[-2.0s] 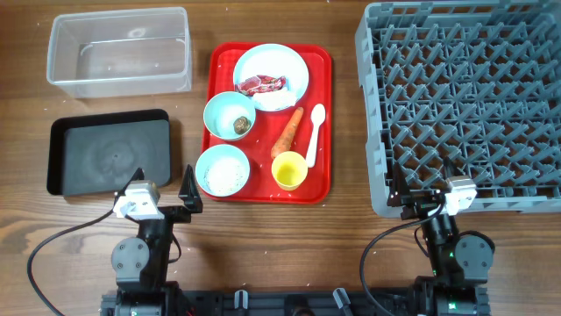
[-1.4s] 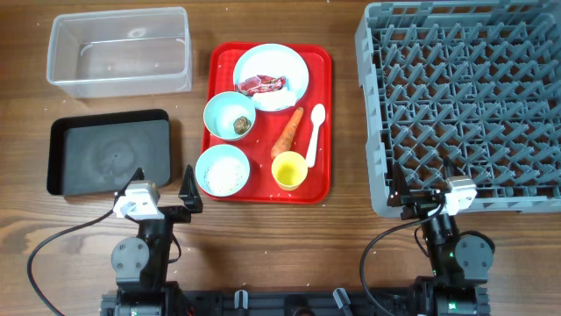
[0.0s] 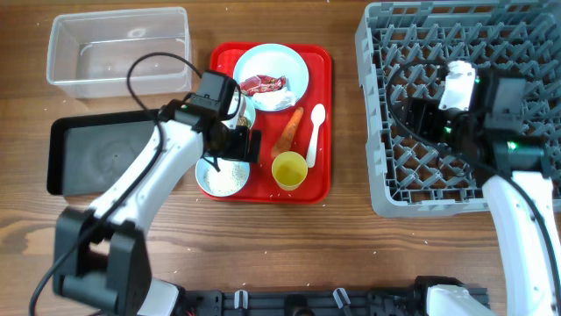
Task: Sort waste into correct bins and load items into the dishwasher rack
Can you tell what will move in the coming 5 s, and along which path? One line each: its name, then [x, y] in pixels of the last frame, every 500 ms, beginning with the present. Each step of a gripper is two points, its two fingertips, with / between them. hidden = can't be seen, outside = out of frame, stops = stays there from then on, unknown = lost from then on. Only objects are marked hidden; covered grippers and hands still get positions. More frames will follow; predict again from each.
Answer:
light blue bowl: [223, 170] [223, 170] [220, 163] [139, 137] [113, 128] [106, 123] [142, 133] [201, 151] [237, 161] stops
mint green bowl: [230, 116] [231, 115] [230, 110] [228, 109] [228, 109] [228, 109] [228, 109] [228, 109] [228, 109] [228, 109] [172, 114]
light blue plate: [271, 77] [271, 77] [275, 76] [275, 76] [275, 76] [275, 76] [276, 76] [277, 76] [277, 76] [277, 76] [285, 77]
red wrapper: [261, 84] [261, 84] [266, 83] [266, 83] [266, 83] [266, 83] [266, 83] [267, 83] hidden [267, 83] [280, 83]
crumpled white napkin: [274, 99] [274, 99] [278, 98] [278, 98] [278, 98] [278, 98] [278, 98] [279, 98] [280, 98] [281, 98] [289, 98]
brown food scrap: [241, 126] hidden hidden [237, 111] [237, 111] [237, 111] hidden hidden hidden hidden [172, 117]
white rice: [224, 176] [224, 176] [222, 169] [131, 147] [111, 159] [105, 162] stops
robot's left gripper: [217, 147]/[258, 152] [243, 163]/[254, 165] [246, 166]/[247, 166] [153, 123]/[153, 123] [97, 118]/[97, 118] [90, 110]/[90, 110] [160, 114]/[160, 114] [261, 157]/[261, 157] [241, 108]/[282, 118] [257, 116]/[262, 118] [197, 101]/[197, 101]
robot's right gripper: [395, 108]/[432, 111] [392, 113]/[426, 116] [392, 114]/[426, 117] [392, 112]/[426, 116] [392, 114]/[426, 117] [391, 119]/[425, 122] [391, 118]/[425, 122] [394, 119]/[429, 123] [396, 118]/[431, 123] [393, 122]/[427, 126] [393, 121]/[428, 126]

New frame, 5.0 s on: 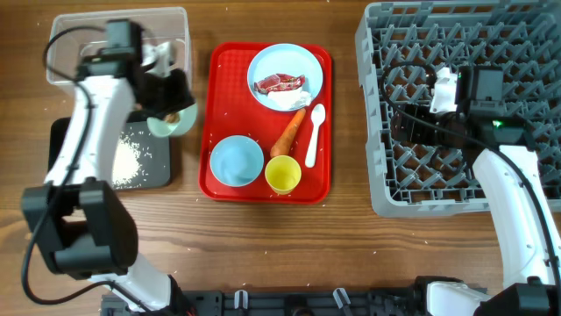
mint green bowl: [172, 114] [123, 128] [114, 133] hidden hidden [230, 111] [230, 111] [230, 111] [230, 111] [230, 111] hidden
red wrapper: [280, 83] [280, 83] [280, 83] [280, 83] [280, 83] [280, 83] hidden hidden hidden [110, 62] [110, 62]
crumpled white napkin: [289, 98] [289, 98] [289, 98] [289, 98] [289, 98] [289, 98] [291, 95] [182, 18] [122, 75] stops
brown food scrap: [172, 117] hidden [101, 176] [101, 176] [101, 176] [101, 176] [101, 176] [101, 176] hidden [101, 176] [101, 176]
robot's left gripper: [197, 101]/[197, 101] [122, 118]/[122, 118] [100, 127]/[100, 127] [253, 96]/[253, 96] [247, 110]/[269, 118] [262, 56]/[297, 74] [287, 95]/[288, 96] [165, 22]/[165, 22] [126, 45]/[168, 40] [243, 109]/[273, 114] [256, 147]/[276, 151]
robot's right gripper: [393, 121]/[428, 126] [393, 120]/[428, 125] [393, 123]/[427, 128] [393, 125]/[428, 129] [393, 121]/[428, 126] [388, 119]/[422, 123] [388, 120]/[422, 124] [388, 120]/[422, 124] [389, 117]/[422, 121] [388, 117]/[422, 121] [373, 118]/[405, 119]

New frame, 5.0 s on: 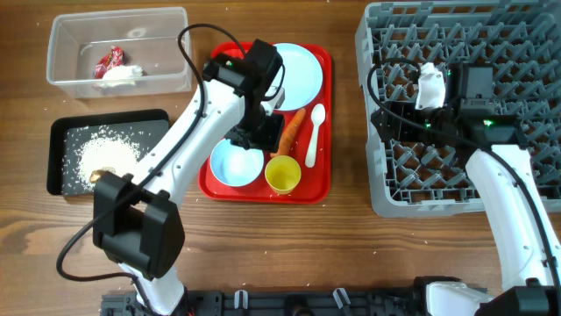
yellow cup: [283, 175] [290, 130] [297, 85] [311, 93] [328, 87] [345, 81] [372, 111] [406, 165] [404, 184] stops
orange carrot: [287, 134] [287, 134] [287, 134] [287, 134] [287, 134] [287, 134] [287, 134] [287, 134] [287, 134] hidden [276, 126]
robot's left gripper: [256, 147]/[276, 151] [273, 172]/[273, 172] [279, 84]/[279, 84] [293, 89]/[293, 89] [305, 89]/[305, 89] [305, 88]/[305, 89] [258, 90]/[262, 90] [242, 96]/[247, 96] [254, 102]/[264, 104] [285, 139]/[298, 147] [267, 118]/[284, 129]
robot's right gripper: [373, 118]/[405, 119] [374, 118]/[406, 120] [342, 92]/[357, 77] [315, 114]/[310, 87] [312, 110]/[308, 86] [327, 103]/[323, 85] [371, 96]/[384, 101] [417, 161]/[446, 171] [397, 142]/[442, 155] [398, 132]/[443, 144] [398, 132]/[443, 143]

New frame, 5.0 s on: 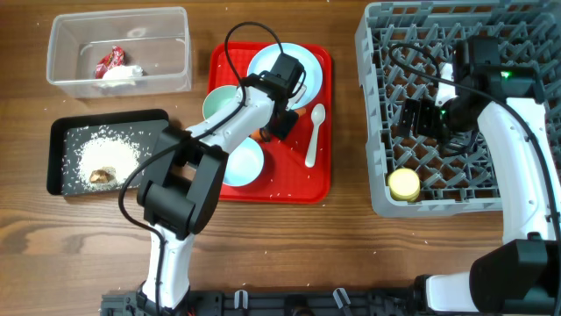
light blue bowl: [237, 161] [234, 166] [232, 169] [232, 169] [235, 165] [269, 136] [346, 81] [422, 26] [401, 40] [385, 62] [384, 62]
light blue plate: [285, 77] [277, 77] [271, 76] stops
orange carrot: [276, 126] [205, 139] [148, 152] [151, 161] stops
robot's left gripper: [267, 118]/[284, 129] [265, 121]/[270, 123] [144, 154]/[149, 152] [119, 159]/[149, 142] [124, 150]/[157, 132] stops
robot's right gripper: [398, 132]/[443, 143] [398, 130]/[443, 141] [398, 127]/[443, 137] [292, 104]/[332, 98] [252, 156]/[261, 156] [320, 105]/[320, 105] outside [434, 22]/[434, 21] [391, 48]/[422, 33] [258, 88]/[285, 79] [249, 122]/[258, 123]

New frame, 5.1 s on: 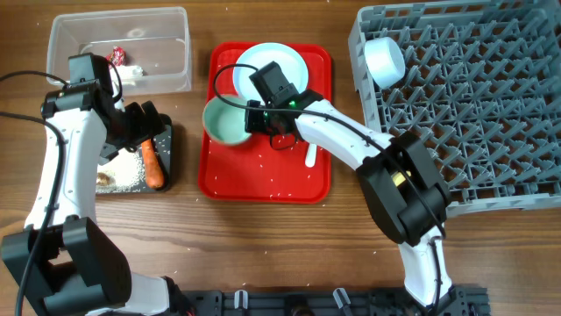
mint green bowl: [229, 119] [354, 69] [450, 98] [409, 120] hidden hidden hidden [396, 128] hidden [396, 128] [396, 128]
light blue plate: [271, 76] [271, 76] [271, 76] [271, 76] [271, 76] [271, 77] [274, 78] [275, 79] [277, 70] [320, 32] [440, 36]
robot's right gripper: [253, 123]/[254, 123] [403, 69]/[403, 69] [460, 95]/[460, 95] [420, 112]/[421, 111] [287, 53]/[335, 37] [289, 76]/[306, 82] [293, 81]/[307, 87] [304, 76]/[320, 82] [302, 91]/[302, 91] [394, 3]/[395, 3] [529, 12]/[529, 12]

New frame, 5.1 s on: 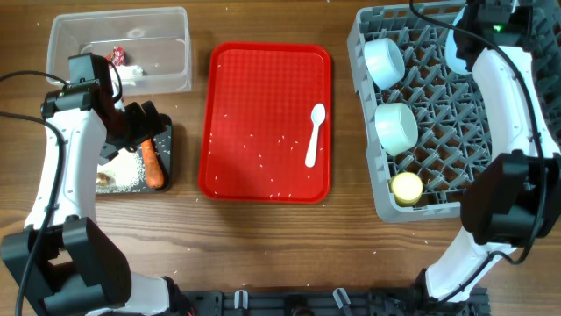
white plastic spoon: [315, 134] [315, 134] [315, 134] [311, 131] [376, 135] [458, 140] stops
robot's left gripper: [120, 151]/[160, 130] [120, 151]/[160, 130] [120, 151]/[160, 130] [120, 151]/[160, 130] [120, 151]/[160, 130] [120, 151]/[160, 130] [120, 151]/[160, 130] [120, 150]/[160, 130] [120, 151]/[160, 130] [102, 88]/[149, 71] [140, 159]/[184, 157]
robot's right gripper: [523, 20]/[523, 20] [476, 12]/[527, 13] [298, 125]/[326, 126] [307, 127]/[308, 127] [436, 60]/[437, 60] [431, 102]/[458, 103] [473, 141]/[547, 141] [416, 149]/[465, 148] [410, 157]/[447, 163] stops

